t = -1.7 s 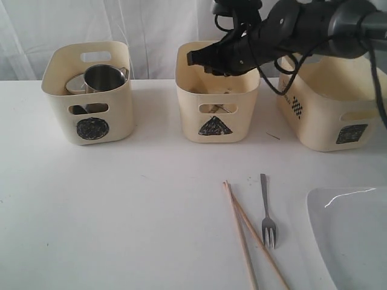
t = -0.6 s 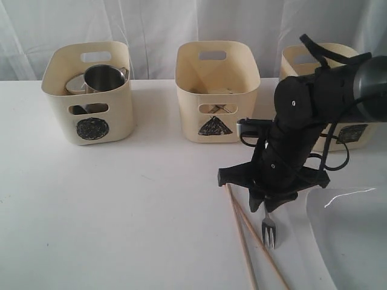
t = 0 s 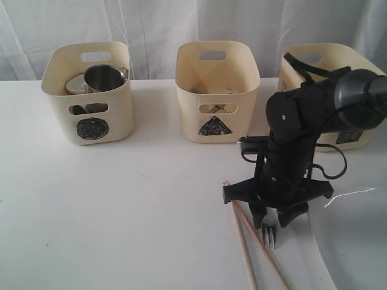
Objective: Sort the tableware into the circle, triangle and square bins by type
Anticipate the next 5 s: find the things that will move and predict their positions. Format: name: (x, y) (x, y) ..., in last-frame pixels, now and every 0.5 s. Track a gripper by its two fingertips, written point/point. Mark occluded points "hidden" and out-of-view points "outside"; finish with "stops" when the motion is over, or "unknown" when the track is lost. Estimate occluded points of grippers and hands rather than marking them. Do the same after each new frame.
metal fork: (267, 211) (264, 201) (262, 191) (251, 118) (236, 41) (231, 33) (227, 57) (222, 106) stops
robot's right gripper: (255, 224)/(281, 223) (259, 229)/(276, 228) (254, 205)/(271, 203) (248, 148)/(264, 146) (230, 42)/(244, 43) (220, 68)/(232, 68) (222, 57)/(237, 55) (235, 81)/(255, 78) (227, 200)/(246, 198) (230, 229)/(248, 224) (229, 229)/(241, 226)

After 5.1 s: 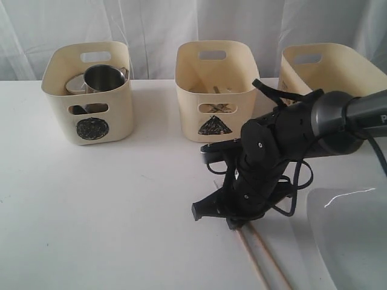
wooden chopstick: (241, 236) (241, 96) (231, 44) (217, 91) stops
wooden chopstick: (258, 237) (258, 237) (258, 237) (258, 237) (258, 237) (258, 237) (259, 237) (250, 153) (238, 51) (236, 52) (223, 69)
robot's right gripper: (231, 225)/(235, 224) (196, 41)/(200, 41) (225, 32)/(237, 32) (233, 52)/(250, 51) (261, 215)/(278, 212) (231, 214)/(246, 208) (237, 217)/(240, 215) (223, 158)/(226, 157) outside (228, 25)/(231, 24) (228, 27)/(246, 24)

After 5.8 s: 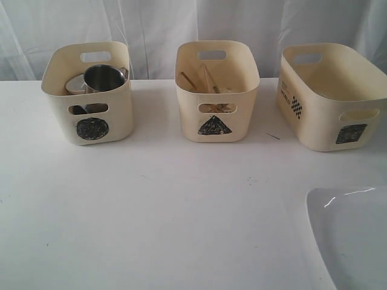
white square plate: (380, 248) (380, 248) (380, 248) (377, 248) (364, 252) (351, 255) (335, 260) (318, 265) (303, 267) (296, 252) (289, 238)
robot's right gripper: outside outside outside outside (363, 197)/(378, 192) (355, 212)/(363, 201) (316, 209)/(319, 203) (297, 209)/(299, 206) (291, 217)/(295, 204) (290, 220)/(291, 213) (304, 164)/(305, 164)

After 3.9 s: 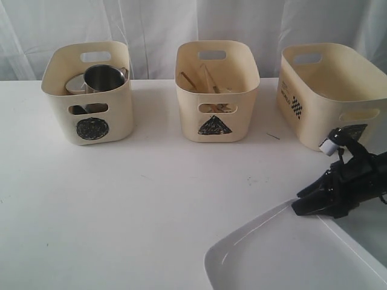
white square plate: (304, 269) (297, 255) (290, 241) (291, 250) (290, 260) (290, 262) (289, 275) (287, 272) (280, 265) (273, 257) (267, 228)
robot's right gripper: (295, 214)/(299, 203) (289, 222)/(290, 214) (306, 167)/(307, 166) (312, 185)/(312, 184) (311, 201)/(313, 195) (310, 218)/(312, 205) (315, 232)/(314, 224) (312, 228)/(312, 223) (313, 216)/(313, 214) (304, 202)/(305, 202) (306, 169)/(307, 170)

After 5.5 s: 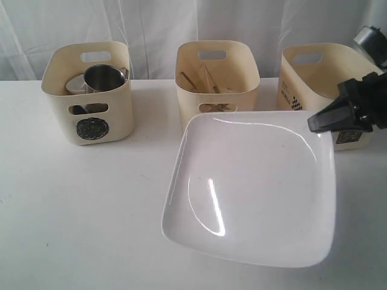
white square plate: (253, 187) (279, 97) (320, 59) (342, 12) (365, 30) (357, 60) (347, 71) stops
robot's right gripper: (309, 126)/(311, 127) (349, 42)/(351, 44) outside outside outside outside outside outside outside outside outside

